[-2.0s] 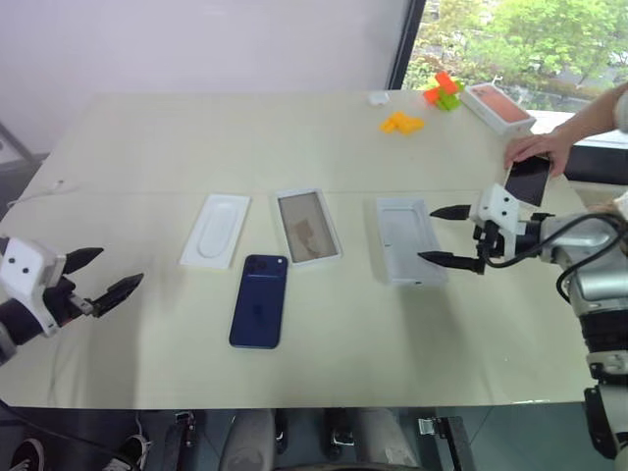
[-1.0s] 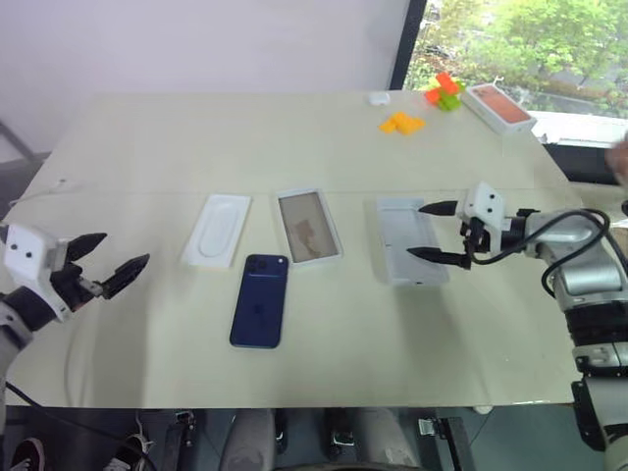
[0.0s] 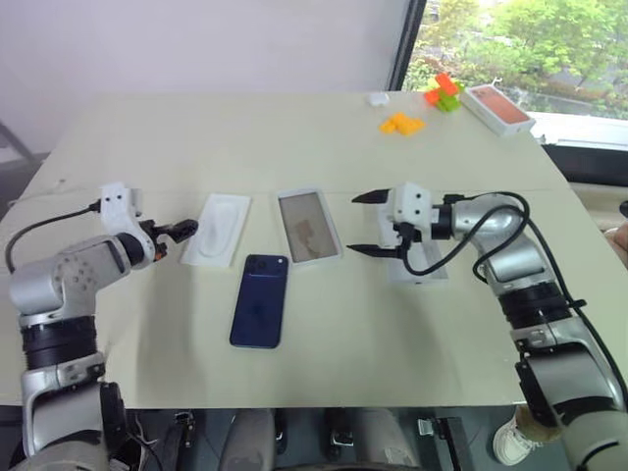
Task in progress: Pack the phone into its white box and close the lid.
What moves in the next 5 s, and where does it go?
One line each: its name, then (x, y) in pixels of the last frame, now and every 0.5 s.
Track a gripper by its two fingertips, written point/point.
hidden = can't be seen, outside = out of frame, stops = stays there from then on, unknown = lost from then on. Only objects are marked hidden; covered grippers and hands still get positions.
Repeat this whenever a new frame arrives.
white molded insert tray: (216, 231) (216, 230) (221, 225) (241, 209) (294, 203) (301, 217) (305, 222) (308, 226) stops
left gripper: (177, 229)/(197, 224) (204, 233)/(216, 226) (205, 228)/(208, 225) (224, 213)/(226, 209) (276, 206)/(278, 202) (284, 218)/(287, 214) (291, 221)/(298, 213) (295, 222)/(306, 212) (302, 224)/(310, 217) (309, 227)/(314, 222) (311, 226)/(314, 223)
right gripper: (351, 200)/(345, 246) (352, 202)/(345, 248) (352, 199)/(345, 245) (356, 198)/(348, 243) (364, 194)/(354, 238) (371, 190)/(361, 234) (371, 191)/(361, 235) (371, 191)/(361, 235) (370, 190)/(359, 234) stops

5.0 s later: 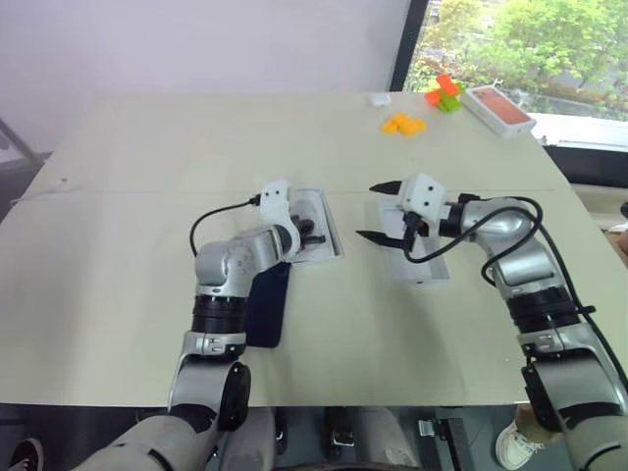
left gripper: (311, 226)/(314, 223) (299, 231)/(303, 228) (307, 245)/(310, 243) (318, 242)/(321, 239) (319, 236)/(322, 234) (310, 227)/(314, 225) (301, 222)/(305, 220) (301, 208)/(304, 205) (273, 243)/(276, 240) (245, 277)/(248, 275) (228, 296)/(231, 294)
right gripper: (369, 188)/(355, 232) (369, 187)/(355, 231) (368, 185)/(355, 230) (369, 184)/(355, 228) (370, 183)/(355, 226) (357, 197)/(345, 228) (340, 214)/(333, 230) (327, 213)/(319, 228) (316, 243)/(311, 253) (306, 273)/(302, 278) (302, 289)/(300, 292)

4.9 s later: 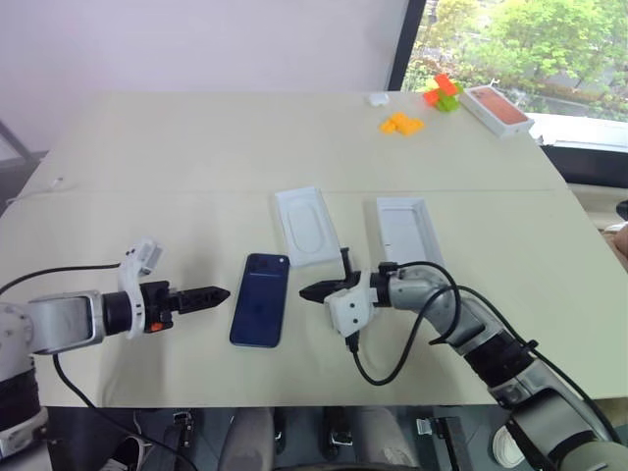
white molded insert tray: (308, 227) (308, 227) (308, 227) (308, 227) (308, 227) (308, 227) (308, 227) (309, 227) (310, 228) (311, 230) (325, 249)
white box base: (308, 227) (308, 227) (308, 227) (308, 227) (308, 227) (308, 227) (308, 227) (309, 228) (310, 229) (311, 231) (325, 250)
dark blue phone: (259, 301) (259, 301) (262, 300) (253, 298) (248, 295) (251, 292) (239, 279) (231, 256) (233, 249) (234, 241) (222, 227)
left gripper: (228, 294)/(231, 291) (230, 302)/(236, 299) (239, 300)/(249, 293) (239, 297)/(256, 287) (244, 296)/(259, 286) (252, 298)/(258, 293) (242, 285)/(246, 280) (236, 258)/(240, 254) (237, 251)/(241, 246) (238, 243)/(241, 238) (228, 232)/(231, 227)
right gripper: (300, 290)/(298, 293) (305, 286)/(303, 288) (292, 295)/(290, 298) (280, 297)/(278, 299) (275, 296)/(273, 298) (276, 295)/(274, 297) (288, 269)/(289, 299) (296, 239)/(297, 280) (304, 247)/(304, 275) (311, 255)/(312, 270) (321, 279)/(320, 295)

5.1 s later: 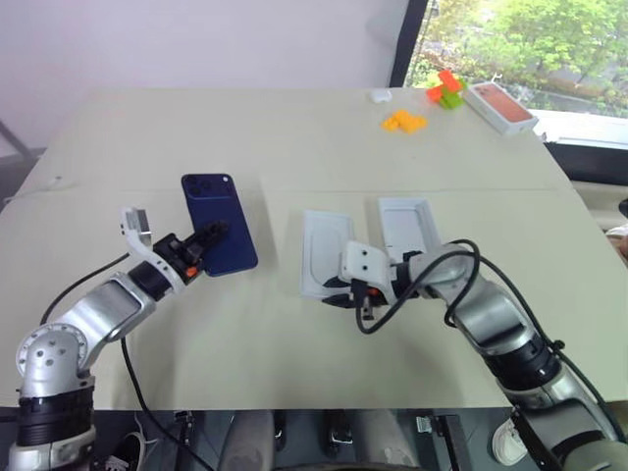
white molded insert tray: (327, 253) (329, 271) stops
white box base: (327, 254) (329, 272) stops
dark blue phone: (219, 224) (233, 229) (264, 242) (302, 269) (316, 264) (325, 266) (322, 270) (324, 272) stops
left gripper: (226, 229)/(229, 224) (237, 234)/(241, 229) (267, 246)/(271, 241) (305, 273)/(309, 269) (318, 269)/(322, 265) (324, 271)/(347, 255) (322, 275)/(346, 264) (319, 277)/(343, 269) (313, 278)/(335, 273) (301, 271)/(317, 266) (295, 253)/(302, 249)
right gripper: (322, 285)/(321, 300) (320, 294)/(318, 329) (332, 254)/(330, 300) (358, 256)/(355, 298) (360, 250)/(355, 291) (355, 243)/(349, 285) (353, 242)/(346, 283) (351, 237)/(346, 278) (354, 234)/(347, 274) (350, 235)/(346, 269) (338, 246)/(337, 251)

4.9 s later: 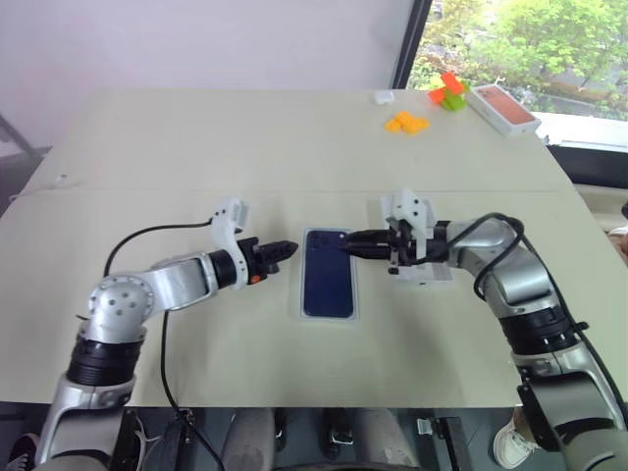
white molded insert tray: (329, 273) (329, 273) (329, 273) (331, 273) (342, 271) (350, 271) (352, 272) stops
white box base: (329, 275) (329, 275) (329, 275) (331, 275) (342, 273) (350, 273) (352, 274) stops
dark blue phone: (328, 274) (328, 274) (328, 274) (331, 274) (341, 271) (350, 272) (352, 272) stops
white box lid with phone picture: (410, 241) (410, 241) (410, 241) (410, 241) (416, 238) (419, 236) (419, 236) (418, 235) stops
left gripper: (291, 250)/(299, 245) (309, 266)/(313, 263) (296, 274)/(300, 272) (299, 280)/(302, 277) (312, 274)/(315, 272) (320, 277)/(323, 275) (321, 277)/(324, 275) (300, 257)/(324, 261) (274, 245)/(303, 260) (226, 250)/(249, 283) (221, 251)/(243, 289)
right gripper: (339, 241)/(339, 246) (332, 265)/(330, 269) (351, 269)/(349, 272) (359, 274)/(357, 277) (370, 271)/(368, 274) (377, 269)/(375, 272) (378, 269)/(377, 273) (389, 241)/(385, 274) (406, 207)/(388, 241) (400, 218)/(382, 243) (398, 230)/(387, 242)

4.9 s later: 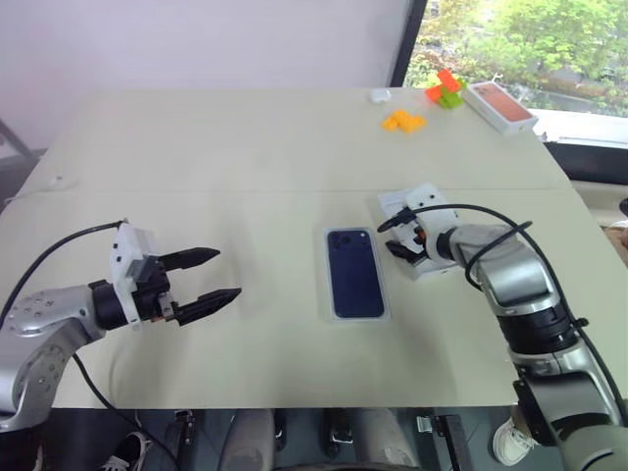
white box lid with phone picture: (422, 233) (416, 224) (362, 172) (309, 192) (304, 227) (306, 249) (308, 256) (306, 257) (306, 258) (330, 265) (341, 270)
left gripper: (221, 252)/(242, 289) (222, 247)/(243, 286) (214, 228)/(240, 257) (225, 221)/(253, 242) (231, 223)/(259, 243) (255, 233)/(273, 245) (282, 243)/(288, 247) (290, 245)/(293, 249) (293, 244)/(296, 248) (317, 246)/(320, 249) (326, 242)/(330, 245)
right gripper: (397, 230)/(385, 243) (399, 233)/(397, 235) (343, 175)/(341, 172) (297, 187)/(295, 184) (291, 216)/(288, 212) (292, 235)/(290, 231) (295, 241)/(293, 238) (303, 239)/(298, 235) (334, 225)/(321, 230) (390, 221)/(380, 256) (399, 229)/(394, 269)

